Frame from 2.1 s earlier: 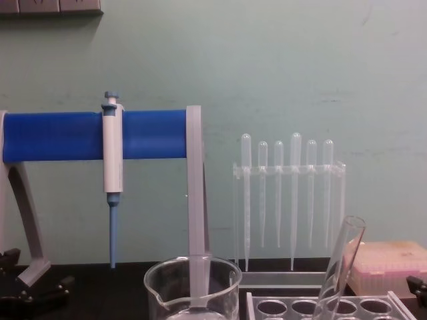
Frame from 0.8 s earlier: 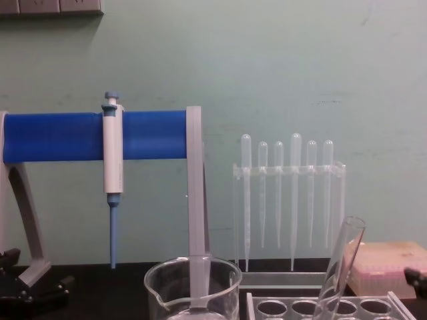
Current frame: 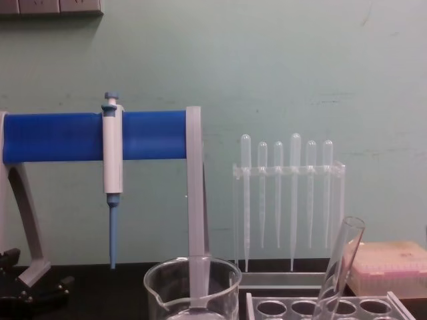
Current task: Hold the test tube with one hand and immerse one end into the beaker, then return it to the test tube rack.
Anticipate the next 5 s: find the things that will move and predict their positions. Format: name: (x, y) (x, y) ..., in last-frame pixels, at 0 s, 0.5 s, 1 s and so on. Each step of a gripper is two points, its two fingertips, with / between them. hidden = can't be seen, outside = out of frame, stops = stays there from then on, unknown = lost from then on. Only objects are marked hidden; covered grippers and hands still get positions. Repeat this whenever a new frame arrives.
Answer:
glass test tube: (332, 293) (332, 293) (332, 293) (332, 293) (332, 293) (332, 293) (332, 293) (332, 291) (330, 280) (330, 214) (329, 178)
robot's right gripper: outside (425, 314)/outside (376, 302)/(403, 267) (327, 284)/(359, 256) (313, 280)/(349, 252) (311, 280)/(347, 253) (317, 274)/(339, 257) (327, 268)/(336, 261) (325, 246)/(333, 239) (326, 167)/(334, 161) (325, 135)/(332, 131)

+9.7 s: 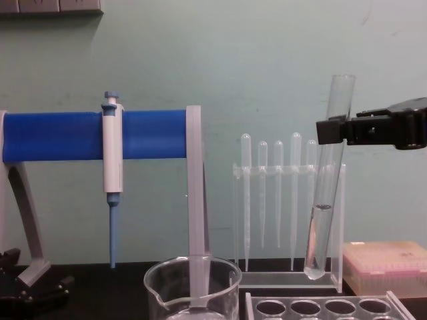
glass test tube: (328, 177) (328, 177) (299, 164) (269, 151) (220, 160) (207, 212) (208, 241) (210, 264) (213, 271) stops
robot's right gripper: (325, 136)/(332, 131) (325, 136)/(332, 131) (325, 135)/(332, 131) (281, 103)/(289, 99) (211, 121)/(221, 116) (198, 175)/(208, 168) (199, 220)/(209, 212) (200, 235)/(210, 226) (202, 241)/(212, 233) stops

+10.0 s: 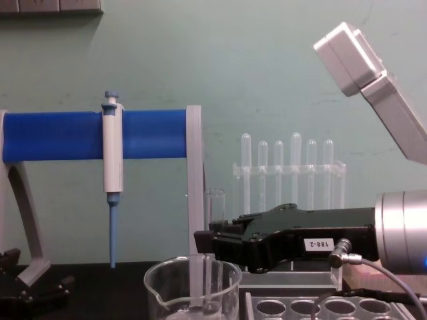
glass test tube: (213, 271) (213, 271) (213, 271) (213, 271) (213, 271) (213, 271) (213, 271) (213, 271) (213, 214) (213, 157) (288, 142)
robot's right gripper: (203, 242)/(213, 233) (203, 242)/(213, 233) (203, 242)/(213, 233) (203, 242)/(213, 233) (203, 242)/(213, 233) (203, 242)/(213, 233) (203, 242)/(213, 233) (203, 242)/(213, 233) (203, 242)/(213, 233) (206, 116)/(216, 113) (291, 88)/(300, 85)

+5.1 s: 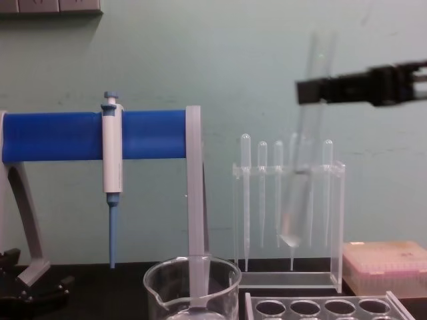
glass test tube: (306, 141) (330, 199) (324, 220) (324, 244) (323, 264) (322, 271) (325, 285) (327, 293) stops
robot's right gripper: (310, 102)/(317, 98) (325, 159)/(332, 153) (318, 181)/(326, 175) (317, 204)/(325, 197) (314, 238)/(322, 230) (314, 245)/(321, 237) (311, 246)/(322, 233) (301, 240)/(327, 213) (325, 141)/(370, 131) (383, 170)/outside (382, 199)/outside

